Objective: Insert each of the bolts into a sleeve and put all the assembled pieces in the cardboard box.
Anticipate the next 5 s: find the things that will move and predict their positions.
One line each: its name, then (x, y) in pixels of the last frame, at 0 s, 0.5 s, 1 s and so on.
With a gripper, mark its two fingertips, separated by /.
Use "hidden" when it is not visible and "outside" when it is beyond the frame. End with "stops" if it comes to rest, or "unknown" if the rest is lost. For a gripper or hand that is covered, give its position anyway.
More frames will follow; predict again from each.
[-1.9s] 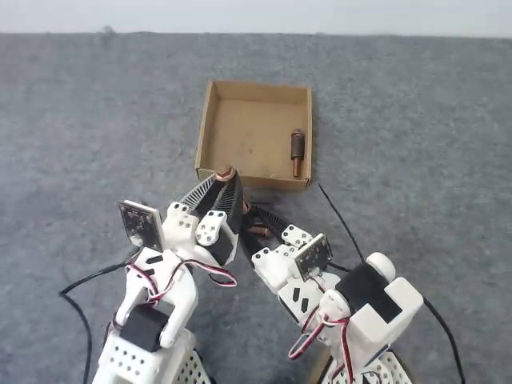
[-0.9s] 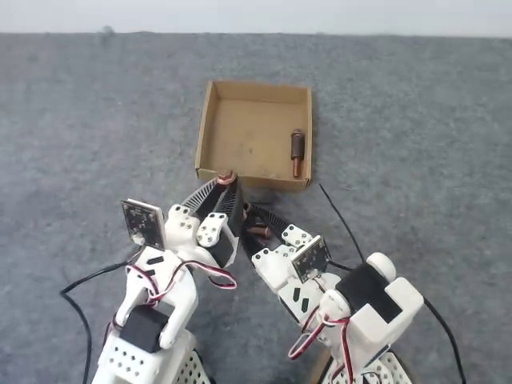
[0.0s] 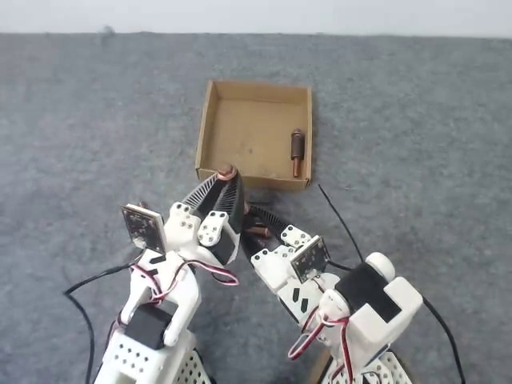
copper bolt: (236, 190) (237, 191) (237, 192) (237, 193) (236, 196) (236, 202) (237, 214) (241, 220) stops
left gripper: (219, 174)/(238, 172) (221, 175)/(239, 174) (221, 176)/(239, 176) (222, 178)/(239, 178) (223, 180)/(240, 182) (224, 189)/(241, 190) (226, 204)/(243, 206) (230, 208)/(259, 216) (214, 201)/(252, 209) (205, 201)/(242, 203) (173, 196)/(181, 197)

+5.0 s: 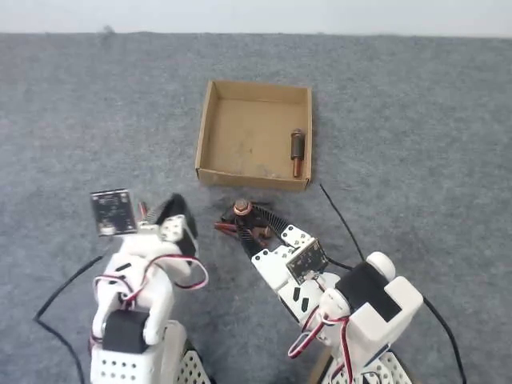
copper bolt: (245, 219) (245, 219) (278, 191) (283, 169) (285, 143) (281, 131) (284, 143) (284, 149) (277, 151) (270, 154) (270, 155)
black sleeve: (244, 217) (244, 217) (278, 190) (282, 166) (285, 138) (280, 124) (283, 136) (283, 141) (275, 144) (268, 147) (269, 147)
bolt with sleeve: (298, 152) (298, 152) (298, 152) (298, 152) hidden hidden hidden hidden hidden (287, 153) (286, 153)
left gripper: (173, 196)/(181, 197) (142, 209)/(150, 214) (146, 218)/(157, 219) stops
right gripper: (238, 219)/(254, 208) (238, 219)/(254, 208) (269, 190)/(287, 183) (273, 167)/(291, 160) (277, 141)/(294, 135) (272, 127)/(289, 122) (278, 139)/(293, 134) (279, 146)/(296, 141) (284, 154)/(301, 148) (289, 162)/(306, 156) (298, 190)/(313, 182)

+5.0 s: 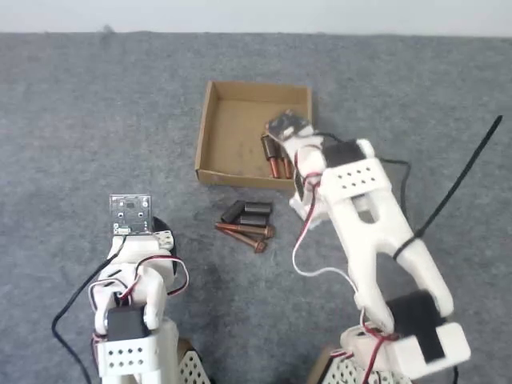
left gripper: (146, 218)/(157, 219) (146, 218)/(157, 219) (146, 218)/(157, 219) (146, 218)/(157, 219) (146, 218)/(157, 219) (146, 218)/(157, 219) (146, 218)/(157, 219) (146, 218)/(157, 219) (145, 218)/(156, 220) (139, 219)/(151, 221) (120, 219)/(136, 219)
right gripper: (298, 190)/(313, 182) (273, 214)/(284, 200) (258, 218)/(266, 201) (252, 217)/(260, 198) (248, 211)/(255, 196) (255, 204)/(265, 191) (281, 209)/(296, 200) (333, 229)/(349, 224) (372, 237)/(389, 234) (385, 242)/(402, 241) (385, 242)/(402, 241)

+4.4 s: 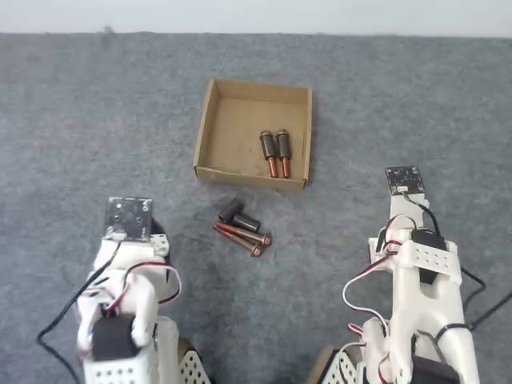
copper bolt: hidden hidden hidden (147, 228) (147, 228) (152, 226) (158, 224) (158, 224) (154, 234) (185, 251) (215, 269)
left gripper: (142, 219)/(154, 221) (124, 219)/(139, 220) (105, 219)/(124, 219) (96, 218)/(118, 217) (118, 221)/(144, 222) (127, 223)/(149, 225) (136, 224)/(162, 226) (146, 227)/(162, 226) (149, 228)/(162, 230) (175, 227)/(188, 232) (202, 226)/(214, 234)

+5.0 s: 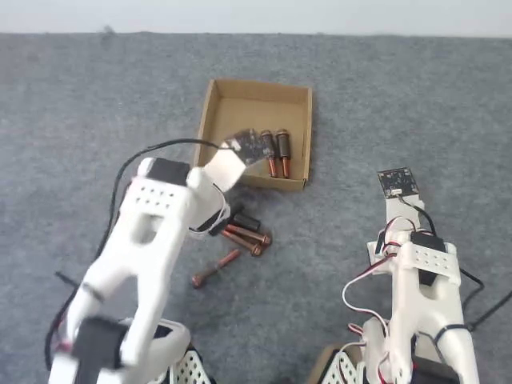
copper bolt: (215, 269) (215, 269) (215, 269) (215, 269) hidden hidden (205, 233) (209, 225) (209, 225) (209, 225) (201, 232)
left gripper: (202, 226)/(214, 234) (204, 238)/(218, 248) (206, 250)/(222, 262) (207, 259)/(223, 272) (202, 255)/(214, 265) (199, 243)/(209, 252) (197, 228)/(207, 233) (198, 223)/(218, 221) (198, 226)/(217, 216) (200, 227)/(214, 220) (194, 228)/(207, 225)

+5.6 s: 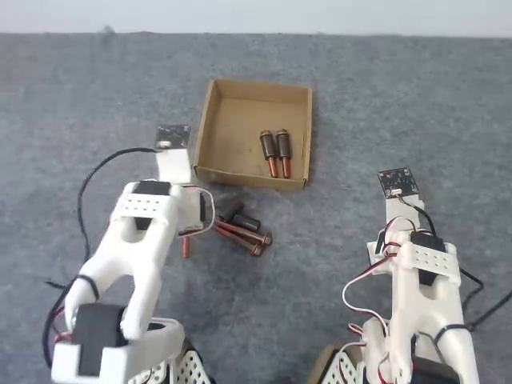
copper bolt: (187, 230) (189, 230) (189, 230) (179, 228) (146, 227) (139, 230) stops
black sleeve: hidden hidden hidden hidden hidden hidden hidden (339, 149) (327, 145) (313, 148) (289, 180)
left gripper: (181, 222)/(194, 222) (180, 222)/(200, 221) (181, 218)/(198, 216) (171, 219)/(184, 217) (135, 221)/(149, 215) (126, 225)/(139, 218) stops
right gripper: (383, 245)/(400, 243) (383, 245)/(400, 243) (383, 245)/(400, 243) (383, 245)/(400, 243) (380, 235)/(397, 233) (366, 190)/(383, 186) (348, 169)/(365, 164) (331, 151)/(349, 146) (319, 147)/(336, 142) (304, 149)/(322, 145) (280, 180)/(298, 176)

